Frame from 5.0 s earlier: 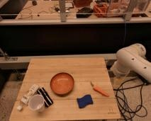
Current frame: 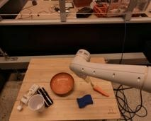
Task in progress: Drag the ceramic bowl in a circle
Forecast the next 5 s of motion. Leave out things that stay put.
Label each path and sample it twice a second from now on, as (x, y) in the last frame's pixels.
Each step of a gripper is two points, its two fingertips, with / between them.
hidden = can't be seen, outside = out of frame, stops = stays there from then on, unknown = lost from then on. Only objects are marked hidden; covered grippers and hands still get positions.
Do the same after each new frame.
brown ceramic bowl: (62, 84) (62, 83) (62, 83) (61, 83) (61, 82) (61, 82) (61, 81) (61, 81) (60, 81) stops
robot's right gripper: (89, 82)/(75, 73) (87, 82)/(73, 74) (87, 82)/(72, 75) (86, 81)/(72, 76) (86, 80)/(71, 76) (85, 79)/(70, 76) (83, 78)/(69, 75) (82, 77)/(67, 76) (81, 77)/(67, 76) (76, 77)/(69, 77) (71, 76)/(70, 76)

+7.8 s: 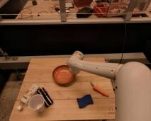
brown ceramic bowl: (64, 75) (73, 68) (78, 75) (76, 86) (70, 83) (70, 75) (74, 78) (79, 84) (80, 88) (73, 82) (77, 74)
blue sponge: (85, 101) (85, 101) (85, 101) (85, 101) (85, 101) (85, 101) (85, 103) (84, 104) (84, 105) stops
orange toy carrot: (100, 90) (100, 90) (100, 90) (100, 90) (100, 90) (100, 90) (100, 92) (102, 93) (102, 95) stops
robot's right gripper: (77, 73)/(76, 73) (85, 69)/(84, 69) (91, 79)/(90, 78) (90, 89)/(89, 89) (81, 83)/(80, 83) (82, 73)/(81, 73) (96, 73)/(95, 73) (101, 85)/(100, 85) (91, 90)/(90, 90) (85, 79)/(84, 79) (90, 72)/(89, 72)

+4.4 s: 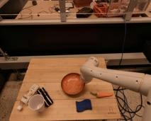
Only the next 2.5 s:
brown ceramic bowl: (73, 84) (76, 74) (84, 74) (86, 84) (78, 91) (70, 85)
blue sponge: (84, 105) (84, 105) (84, 105) (83, 106) (82, 110) (82, 110)
robot's right gripper: (85, 81)/(84, 81) (88, 73)/(87, 72) (97, 76)/(96, 76) (100, 90)/(99, 90) (90, 92)/(89, 92) (82, 79)/(81, 79)

